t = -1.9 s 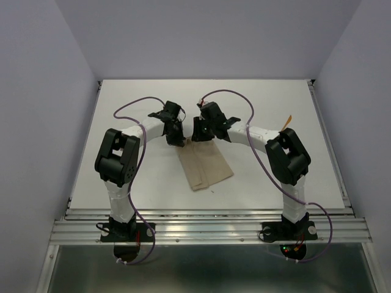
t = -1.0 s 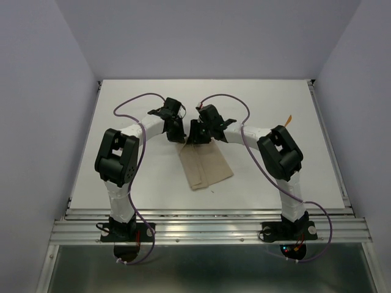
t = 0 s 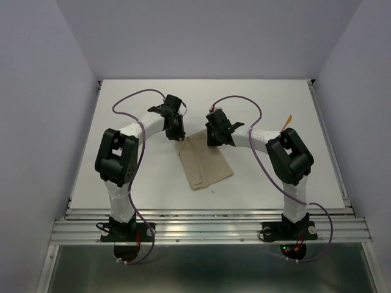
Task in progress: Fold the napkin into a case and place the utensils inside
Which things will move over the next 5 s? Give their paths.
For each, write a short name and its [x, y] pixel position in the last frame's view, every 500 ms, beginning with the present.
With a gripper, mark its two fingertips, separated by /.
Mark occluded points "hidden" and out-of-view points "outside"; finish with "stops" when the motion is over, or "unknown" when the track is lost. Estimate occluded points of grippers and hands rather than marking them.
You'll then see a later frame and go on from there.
robot's left gripper: [180, 140]/[184, 139] [184, 136]/[190, 136] [186, 139]/[192, 139] [187, 143]/[193, 142] [191, 142]/[191, 142] [191, 140]/[191, 140] stops
robot's right gripper: [209, 143]/[211, 143] [209, 143]/[211, 143] [208, 143]/[210, 143] [208, 143]/[210, 143] [208, 143]/[210, 143] [207, 143]/[209, 143] [207, 143]/[209, 143] [206, 143]/[208, 143] [207, 145]/[211, 145] [194, 154]/[194, 154] [190, 173]/[190, 173]

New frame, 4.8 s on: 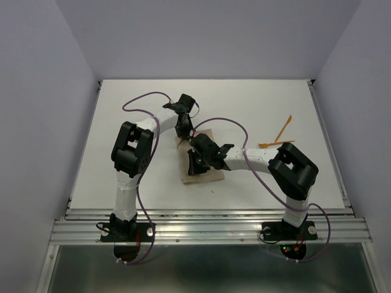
robot's left gripper: [190, 139]/[190, 139] [190, 138]/[190, 138] [185, 132]/[186, 132] [186, 132]/[189, 131] [189, 132]/[191, 131] [189, 136]/[194, 135] [192, 135]/[192, 135] [189, 139]/[189, 139] [181, 145]/[181, 145] [181, 166]/[181, 166] [184, 167]/[184, 167]

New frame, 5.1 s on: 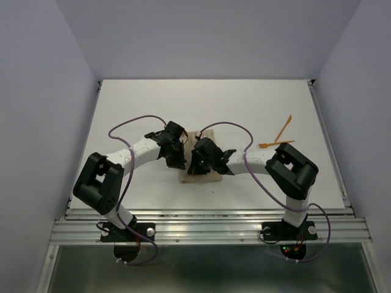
robot's left gripper: [184, 168]/[184, 168] [182, 177]/[182, 177] [182, 178]/[182, 178] [180, 178]/[180, 178] [164, 138]/[164, 138] [171, 138]/[171, 138] [180, 136]/[180, 136] [185, 135]/[185, 135] [188, 137]/[188, 137] stops
robot's right gripper: [189, 172]/[189, 172] [189, 172]/[189, 172] [189, 172]/[189, 172] [190, 172]/[190, 172] [191, 173]/[191, 173] [191, 173]/[191, 173] [191, 173]/[191, 173] [191, 173]/[191, 173] [198, 171]/[198, 171] [195, 134]/[195, 134] [189, 135]/[189, 135]

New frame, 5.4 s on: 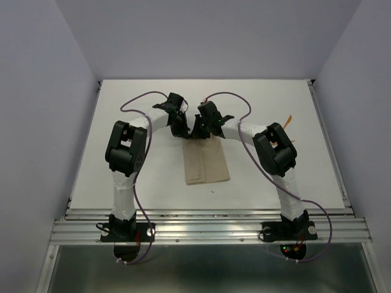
beige cloth napkin: [205, 159] [205, 159] [205, 159] [211, 162] [220, 159] [221, 159] [221, 158] [221, 158] [221, 158] stops
robot's left gripper: [189, 137]/[189, 137] [186, 133]/[186, 133] [187, 135]/[187, 135] [185, 142]/[185, 142] [183, 157]/[183, 157] [193, 151]/[193, 151] [193, 150]/[193, 150] [195, 147]/[195, 147] stops
robot's right gripper: [191, 136]/[191, 136] [193, 136]/[193, 136] [192, 137]/[192, 137] [191, 141]/[191, 141] [195, 145]/[195, 145] [195, 142]/[195, 142] [205, 122]/[209, 122] [206, 129]/[215, 128] [206, 133]/[209, 132] [206, 133]/[206, 133] [210, 134]/[210, 134]

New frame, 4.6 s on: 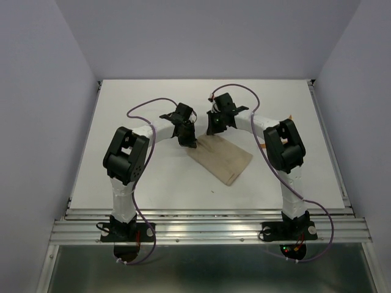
robot's right gripper: [207, 134]/[207, 134] [208, 134]/[208, 134] [204, 136]/[204, 136] [204, 135]/[204, 135] [199, 139]/[199, 139] [201, 148]/[201, 148] [203, 143]/[206, 144] [219, 130]/[227, 131] [215, 139]/[224, 139] [214, 142]/[221, 142] [217, 143]/[217, 143]

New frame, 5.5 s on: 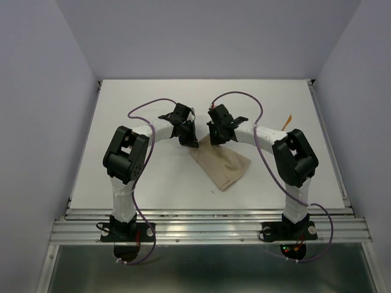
beige cloth napkin: [219, 161] [218, 164] [216, 166] [215, 165] [212, 162] stops
robot's left gripper: [198, 147]/[198, 147] [198, 147]/[198, 147] [198, 147]/[198, 147] [197, 147]/[197, 147] [182, 153]/[182, 153] [185, 139]/[186, 138] [186, 141]/[191, 136] [194, 137]/[199, 133] [198, 143]/[200, 142] [194, 140]/[194, 140] [198, 138]/[199, 138]
robot's right gripper: [212, 143]/[212, 143] [207, 146]/[207, 146] [203, 149]/[203, 149] [202, 151]/[202, 151] [197, 149]/[197, 149] stops

